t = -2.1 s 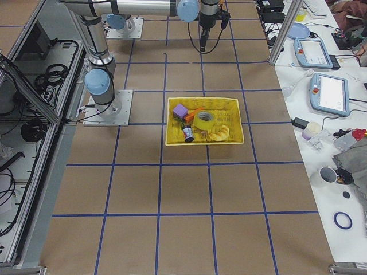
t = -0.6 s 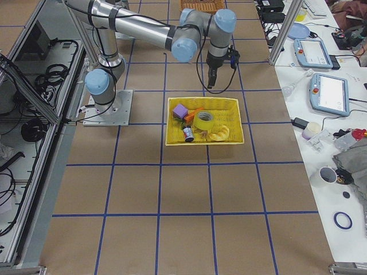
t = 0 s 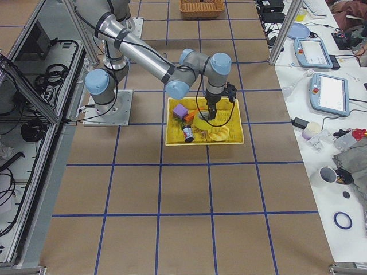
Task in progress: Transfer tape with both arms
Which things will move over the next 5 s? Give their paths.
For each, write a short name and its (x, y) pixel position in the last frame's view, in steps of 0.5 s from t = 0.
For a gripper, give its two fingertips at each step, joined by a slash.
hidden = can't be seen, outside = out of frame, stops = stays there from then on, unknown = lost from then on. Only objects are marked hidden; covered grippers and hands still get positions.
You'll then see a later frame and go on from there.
yellow tape roll: (204, 120) (204, 120) (204, 120) (206, 107) (209, 89) (212, 72) (201, 51) (194, 51) (190, 51) stops
right gripper: (212, 120)/(212, 116) (209, 124)/(209, 120) (207, 127)/(207, 123) (208, 115)/(208, 112) (210, 97)/(210, 94) (211, 80)/(212, 77) (199, 56)/(199, 54) (192, 55)/(192, 52) (191, 57)/(192, 54) (202, 64)/(202, 61) (207, 65)/(207, 62)

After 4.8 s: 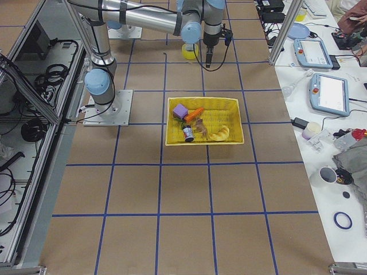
yellow tape roll: (190, 51) (190, 51) (190, 51) (192, 46) (194, 42) hidden hidden hidden hidden hidden hidden
right gripper: (208, 68)/(208, 65) (206, 62)/(206, 59) (205, 60)/(205, 57) stops
left gripper: outside (188, 41)/(188, 39) (189, 49)/(189, 47) (191, 45)/(191, 42) (194, 40)/(194, 38) outside outside outside outside outside outside

